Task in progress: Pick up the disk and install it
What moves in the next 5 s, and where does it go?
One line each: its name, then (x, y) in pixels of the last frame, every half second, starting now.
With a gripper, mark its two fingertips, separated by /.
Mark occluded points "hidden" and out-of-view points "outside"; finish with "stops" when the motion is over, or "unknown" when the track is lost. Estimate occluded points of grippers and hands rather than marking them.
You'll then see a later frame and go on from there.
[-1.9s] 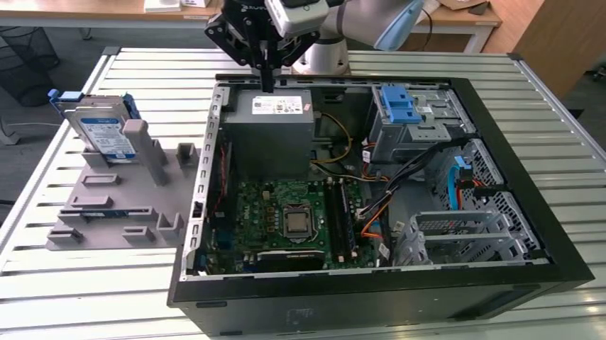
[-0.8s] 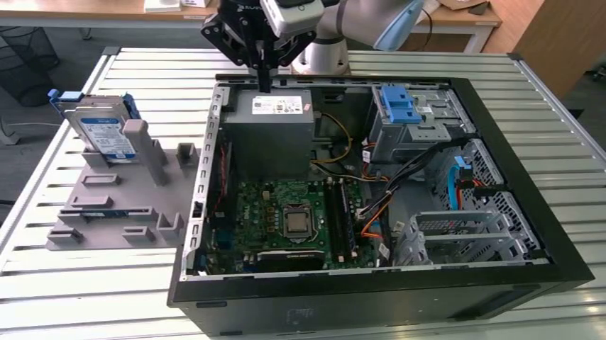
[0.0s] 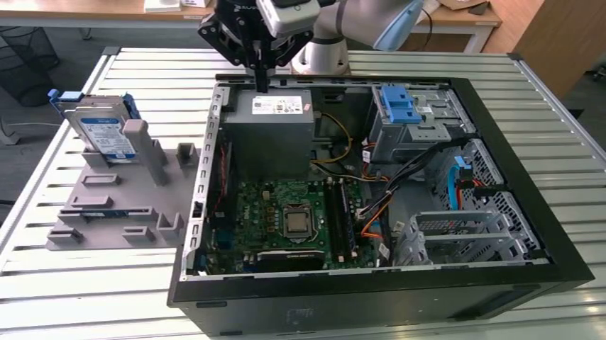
gripper: (262, 91)/(262, 91) (261, 91)/(260, 91) (259, 91)/(258, 91) (256, 91)/(256, 91) (254, 91)/(253, 91) (252, 91)/(251, 91) (249, 91)/(249, 91) (247, 91)/(247, 91) (245, 92)/(245, 92) stops

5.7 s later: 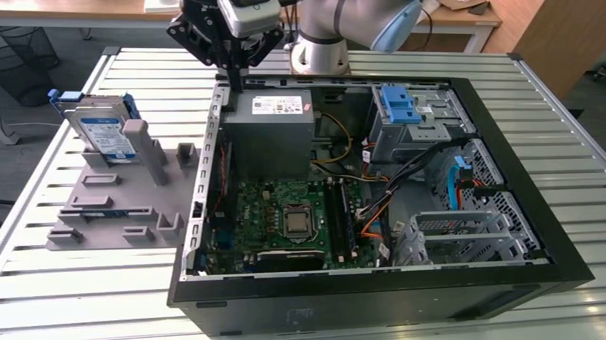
gripper: (238, 92)/(237, 92) (235, 92)/(234, 92) (232, 92)/(231, 92) (229, 92)/(228, 92) (226, 92)/(225, 92) (223, 92)/(223, 92) (221, 92)/(220, 92) (218, 92)/(218, 92) (216, 92)/(215, 92) stops

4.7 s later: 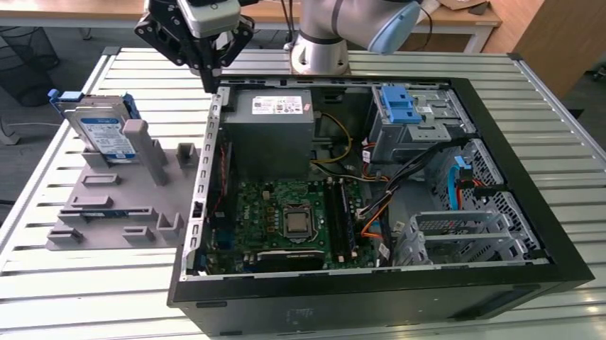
gripper: (212, 92)/(212, 92) (212, 92)/(211, 92) (211, 92)/(211, 92) (209, 92)/(209, 92) (207, 92)/(206, 92) (204, 92)/(203, 92) (201, 92)/(201, 92) (198, 93)/(198, 93) stops

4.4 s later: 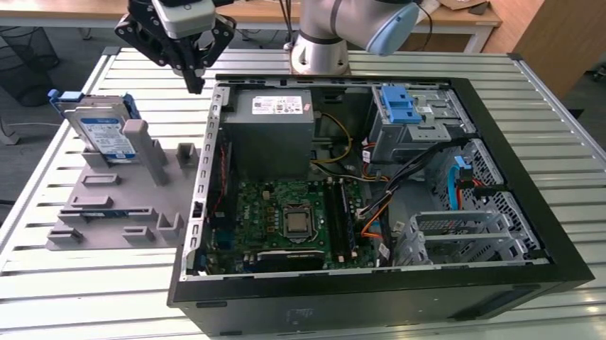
gripper: (196, 93)/(196, 93) (196, 93)/(196, 93) (195, 92)/(194, 92) (190, 87)/(190, 87) (186, 86)/(185, 86) (185, 86)/(185, 86) (184, 86)/(183, 86) (182, 86)/(181, 86) stops

